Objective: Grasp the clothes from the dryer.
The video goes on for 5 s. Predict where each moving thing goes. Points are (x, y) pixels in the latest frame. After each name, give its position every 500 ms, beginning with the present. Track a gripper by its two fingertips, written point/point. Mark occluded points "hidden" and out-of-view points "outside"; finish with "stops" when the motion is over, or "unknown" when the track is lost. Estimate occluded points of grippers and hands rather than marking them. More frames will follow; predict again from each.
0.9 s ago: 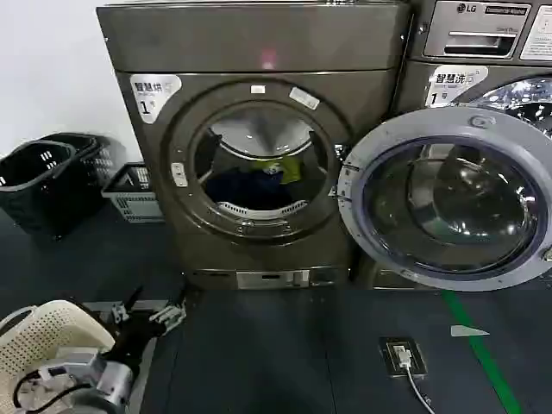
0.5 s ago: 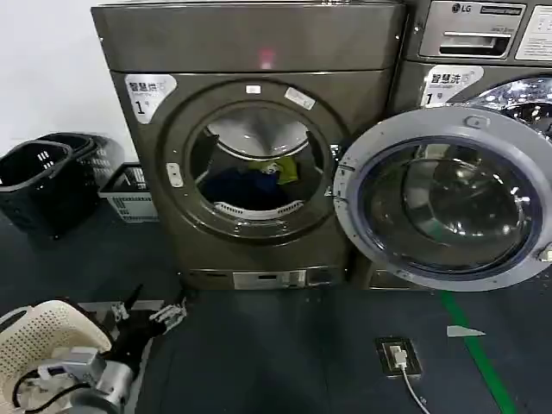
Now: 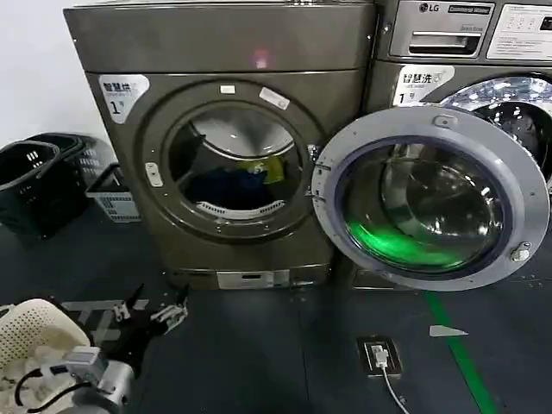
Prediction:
dark navy garment: (224, 189) (211, 188) (204, 193) (203, 202) (201, 210) (197, 221) (191, 235) (190, 245) stops
black two-finger gripper: (143, 284)/(188, 284) (143, 283)/(187, 284) (144, 282)/(188, 283) (145, 280)/(190, 281) (146, 278)/(191, 279) (147, 277)/(191, 278) (146, 276)/(190, 277) (146, 273)/(190, 276) (158, 254)/(200, 258) (179, 225)/(217, 227) (199, 196)/(234, 196)

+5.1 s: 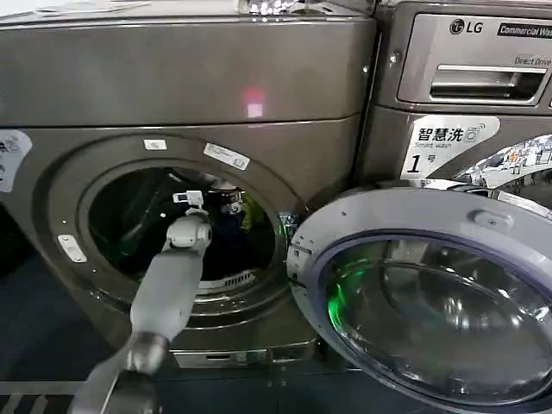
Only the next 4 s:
dark navy garment: (191, 247) (191, 247) (191, 247) (191, 247) (191, 247) (191, 247) (196, 248) (213, 246) (227, 239)
black two-finger gripper: (204, 190)/(237, 190) (216, 201)/(242, 214) (208, 224)/(229, 245) (191, 241)/(206, 264) (195, 252)/(204, 270) (198, 260)/(202, 265) (203, 256)/(208, 260) (217, 236)/(222, 241) (226, 210)/(232, 213)

